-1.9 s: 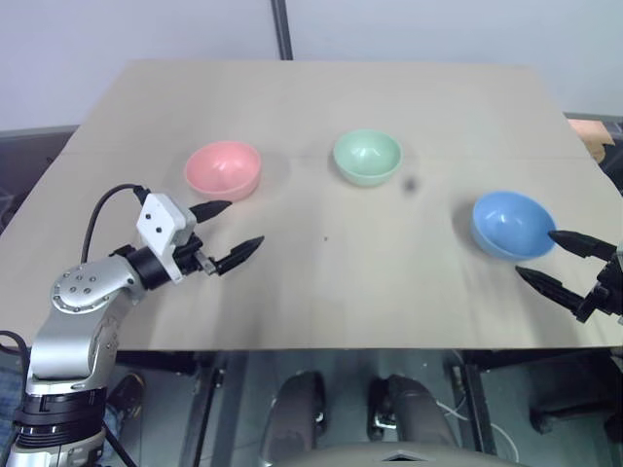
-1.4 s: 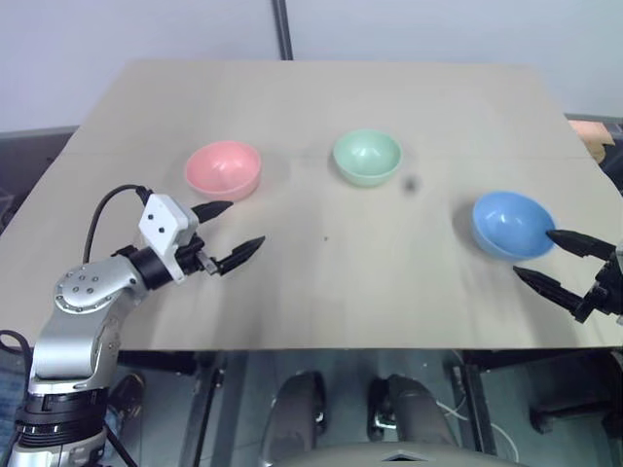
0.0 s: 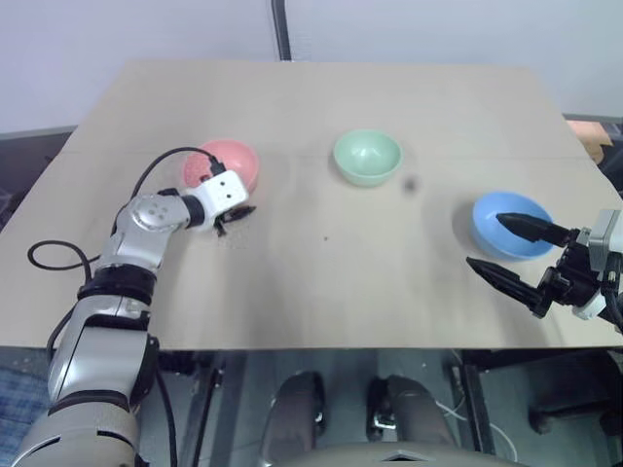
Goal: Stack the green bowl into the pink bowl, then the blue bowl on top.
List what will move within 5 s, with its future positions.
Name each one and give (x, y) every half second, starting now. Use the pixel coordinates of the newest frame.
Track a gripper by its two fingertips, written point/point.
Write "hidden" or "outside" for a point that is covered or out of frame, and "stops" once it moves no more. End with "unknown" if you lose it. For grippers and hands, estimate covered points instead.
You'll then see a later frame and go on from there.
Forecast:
pink bowl: (221, 169) (281, 190) (326, 217) (331, 231) (331, 233) (331, 233) (331, 233) (331, 233) (325, 235) stops
left gripper: (220, 178)/(256, 207) (280, 214)/(292, 225) (319, 249)/(320, 259) (337, 234)/(324, 273) (262, 192)/(276, 235) (226, 202)/(253, 241) (223, 205)/(251, 243) (236, 203)/(261, 243) (234, 189)/(262, 227) (198, 176)/(235, 210) (194, 177)/(231, 210)
right gripper: (495, 216)/(466, 258) (498, 216)/(468, 257) (500, 217)/(469, 256) (500, 216)/(469, 256) (493, 218)/(464, 257) (479, 209)/(453, 248) (473, 206)/(448, 244) (452, 188)/(427, 226) (394, 161)/(378, 193) (368, 159)/(355, 184) (358, 173)/(352, 184)

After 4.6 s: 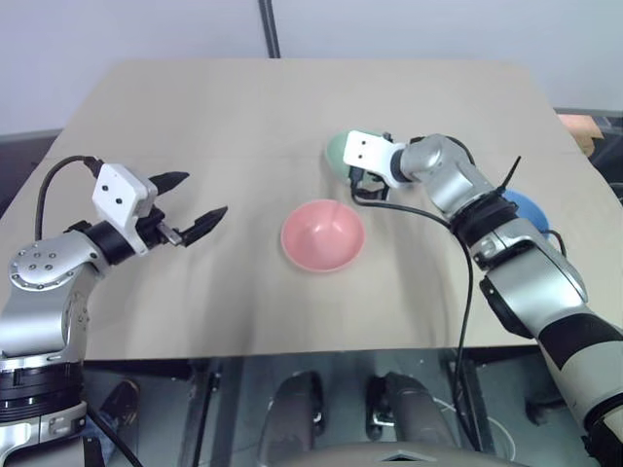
pink bowl: (323, 235) (323, 236) (321, 236) (319, 233) (341, 230) (328, 236) stops
green bowl: (359, 158) (352, 159) (320, 175) (325, 221) (347, 219) (332, 228) (327, 228) stops
blue bowl: (506, 223) (505, 222) (503, 221) (502, 221) (508, 224) (506, 223) (506, 223) (517, 228) (442, 155) (376, 187) (324, 224)
left gripper: (190, 174)/(229, 206) (198, 178)/(234, 211) (217, 179)/(249, 214) (230, 176)/(257, 213) (238, 180)/(264, 217) (245, 171)/(271, 210) (257, 186)/(274, 228) (263, 206)/(274, 250) (260, 205)/(272, 249) (259, 202)/(270, 245) (258, 201)/(270, 244)
right gripper: (364, 160)/(351, 183) (353, 178)/(348, 188) (330, 199)/(326, 211) (332, 236)/(328, 250) (395, 173)/(382, 216) (486, 202)/(464, 232) (491, 233)/(463, 265) (489, 236)/(477, 248) (425, 183)/(412, 192) (376, 199)/(370, 223) (339, 209)/(343, 252)

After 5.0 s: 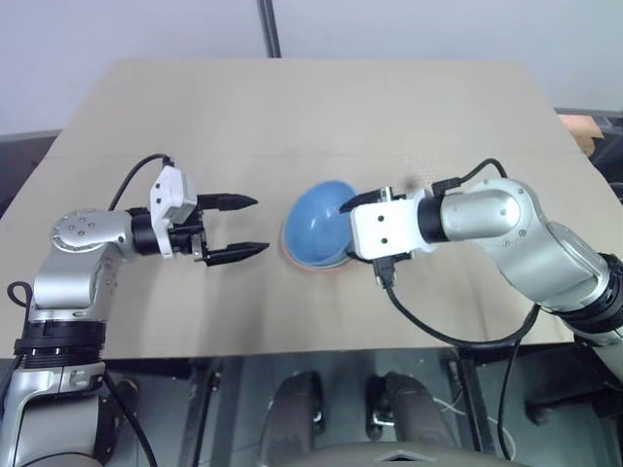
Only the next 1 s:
right gripper: (339, 209)/(343, 252) (407, 191)/(395, 233) (491, 221)/(473, 255)

